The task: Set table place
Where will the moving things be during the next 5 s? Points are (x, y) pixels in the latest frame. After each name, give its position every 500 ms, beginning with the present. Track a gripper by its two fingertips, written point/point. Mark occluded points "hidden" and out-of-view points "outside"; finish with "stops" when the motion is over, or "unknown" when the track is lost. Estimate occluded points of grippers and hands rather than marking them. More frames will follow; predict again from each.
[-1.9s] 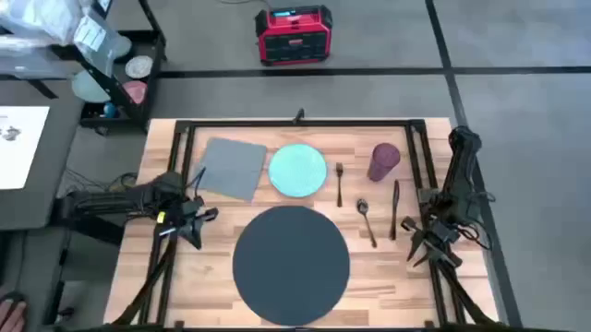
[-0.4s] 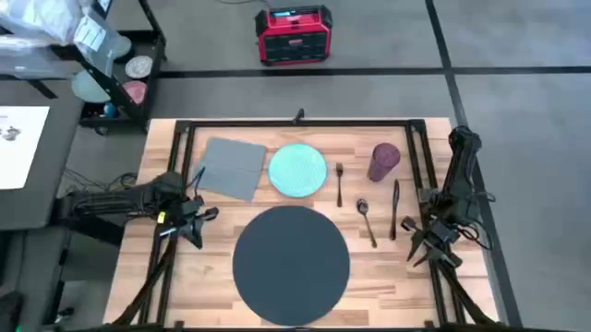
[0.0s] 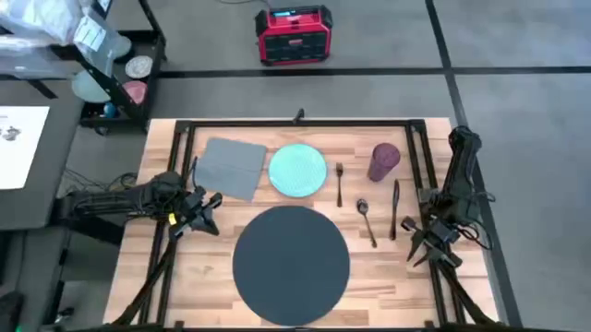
left gripper: (217, 235)/(219, 233) (219, 234)/(220, 232) (233, 201)/(233, 198) (236, 192)/(236, 189) (234, 181)/(234, 178) (228, 172)/(228, 169) (231, 168)/(231, 166) (229, 176)/(229, 172) (228, 186)/(229, 178) (232, 198)/(235, 185) (233, 201)/(237, 187)
right gripper: (407, 261)/(414, 267) (407, 261)/(414, 267) (409, 263)/(415, 268) (400, 236)/(404, 244) (408, 179)/(411, 187) (413, 169)/(416, 177) (405, 183)/(405, 192) (393, 201)/(392, 209) (389, 206)/(388, 214) stops

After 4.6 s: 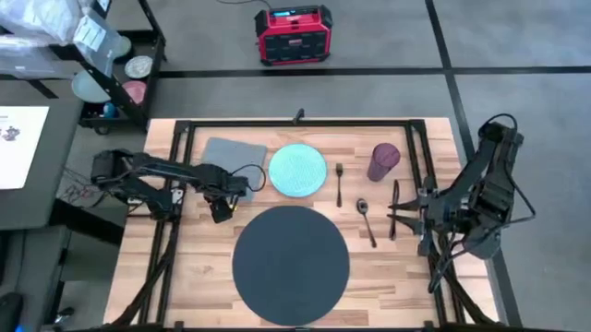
gray cloth napkin: (229, 169) (229, 169) (229, 169) (229, 169) (230, 168) (231, 167) (232, 166) (233, 164) (235, 157) (237, 149) (238, 144)
left gripper: (233, 200)/(236, 186) (233, 201)/(237, 187) (234, 202)/(238, 187) (234, 199)/(237, 190) (236, 195)/(237, 189) (238, 191)/(239, 186) (240, 186)/(240, 184) (240, 174)/(240, 171) (239, 155)/(239, 153) (238, 142)/(238, 139) (238, 134)/(238, 131)

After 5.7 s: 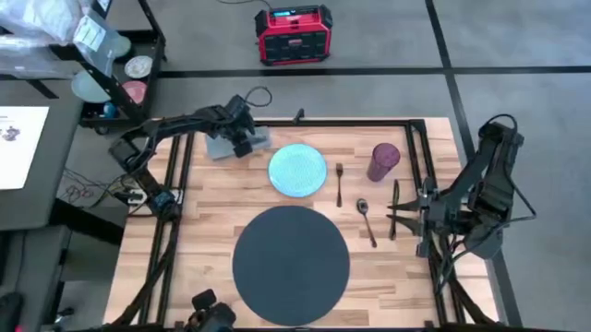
left gripper: (239, 134)/(238, 129) (236, 136)/(232, 125) (236, 143)/(231, 130) (238, 146)/(232, 133) (239, 142)/(235, 131) (237, 141)/(234, 133) (235, 145)/(232, 136) (237, 142)/(234, 137) (237, 140)/(235, 136) (237, 145)/(235, 141) (240, 149)/(238, 141)

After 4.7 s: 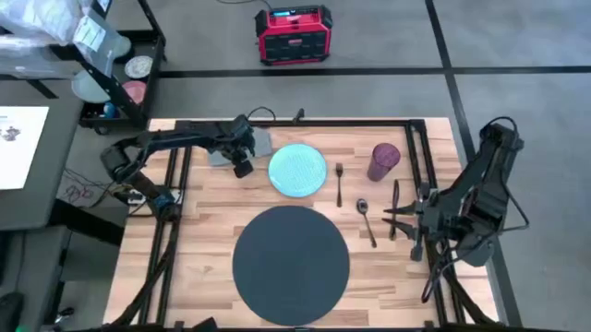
gray cloth napkin: (238, 147) (238, 147) (238, 147) (238, 147) (238, 147) (237, 149) (229, 159) (225, 164) stops
left gripper: (237, 148)/(235, 145) (242, 149)/(240, 139) (241, 153)/(239, 139) (241, 154)/(239, 141) (242, 152)/(241, 144) (241, 153)/(241, 149) (233, 164)/(233, 160) (238, 169)/(241, 158) (242, 173)/(247, 160) (243, 175)/(248, 162) (243, 178)/(249, 165)

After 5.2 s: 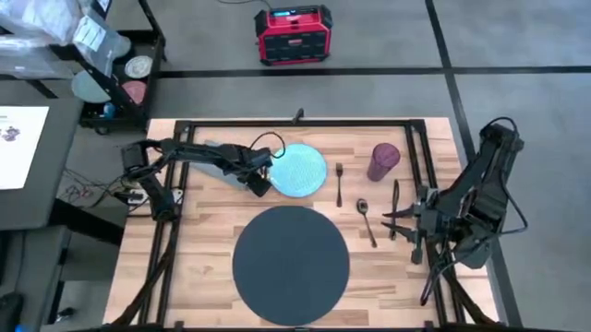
gray cloth napkin: (224, 164) (224, 164) (225, 167) (227, 171) (228, 175) (226, 182) (223, 190) (220, 204) (216, 217) (211, 229) (210, 232)
left gripper: (244, 180)/(250, 167) (245, 177)/(248, 171) (245, 180)/(247, 177) (246, 185)/(248, 182) (247, 191)/(249, 188) (242, 201)/(245, 198) (238, 211)/(241, 208) (231, 227)/(234, 225) (223, 241)/(225, 239) (213, 254)/(217, 253) (211, 257)/(215, 256)

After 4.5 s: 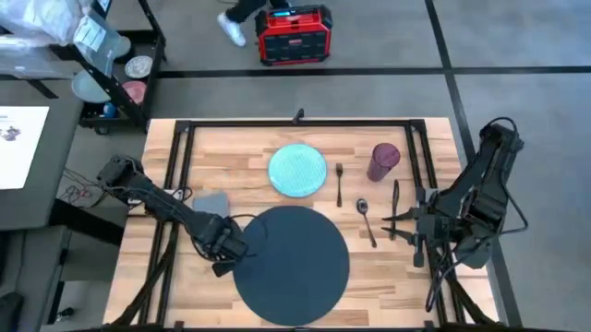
gray cloth napkin: (211, 229) (210, 232) (209, 236) (209, 239) stops
left gripper: (213, 254)/(217, 253) (211, 257)/(215, 256) (209, 260)/(212, 259) (207, 262)/(211, 261) (207, 260)/(213, 257) (207, 258)/(216, 253) (212, 257)/(219, 253) (207, 255)/(215, 250) (211, 242)/(219, 234) (216, 237)/(223, 228) (222, 232)/(228, 222)

